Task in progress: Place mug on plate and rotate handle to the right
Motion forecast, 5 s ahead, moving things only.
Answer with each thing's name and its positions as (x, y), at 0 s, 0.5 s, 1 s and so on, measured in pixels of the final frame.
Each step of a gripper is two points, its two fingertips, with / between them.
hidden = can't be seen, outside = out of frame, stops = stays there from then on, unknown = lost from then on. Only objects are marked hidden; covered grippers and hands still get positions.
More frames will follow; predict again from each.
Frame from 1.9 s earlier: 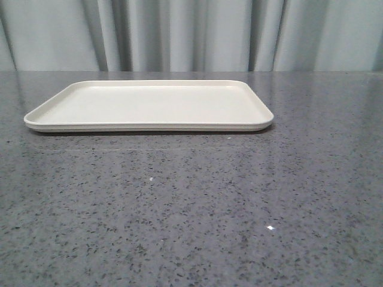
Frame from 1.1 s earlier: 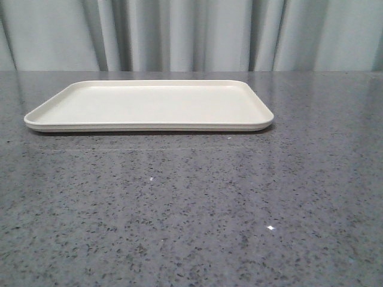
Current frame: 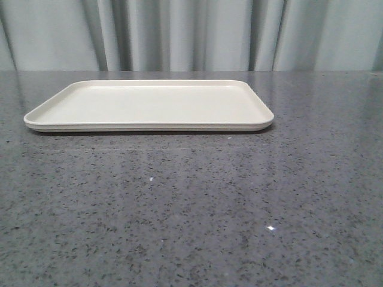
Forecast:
white smiley mug with black handle: hidden hidden hidden hidden hidden hidden (5, 11) (64, 29) (120, 57) (141, 79) (141, 81)
left gripper: outside outside outside outside outside outside outside (63, 26)/(74, 22) (81, 44)/(92, 40) (104, 65)/(117, 61) (102, 57)/(127, 49)

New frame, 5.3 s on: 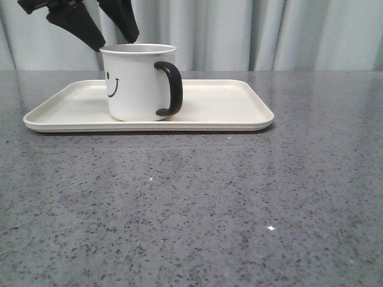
white smiley mug with black handle: (141, 83) (141, 83) (141, 83) (141, 83) (141, 83) (141, 83) (141, 83) (141, 83) (144, 82) (144, 64) (152, 37)
right gripper: outside outside outside outside outside outside (152, 25)/(202, 33) (148, 47)/(197, 56) (158, 61)/(183, 66) (164, 43)/(175, 45) outside

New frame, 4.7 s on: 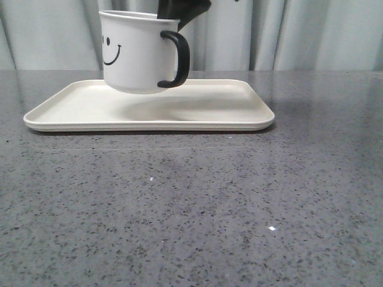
white smiley mug with black handle: (143, 52) (158, 34) (165, 46) (159, 53) (160, 76) (162, 79) (161, 80) stops
right gripper: (163, 30)/(175, 32) outside (154, 26)/(163, 25) (148, 34)/(157, 32) (149, 58)/(157, 57) (151, 61)/(160, 59) (151, 60)/(160, 58) (154, 53)/(164, 48) outside outside outside

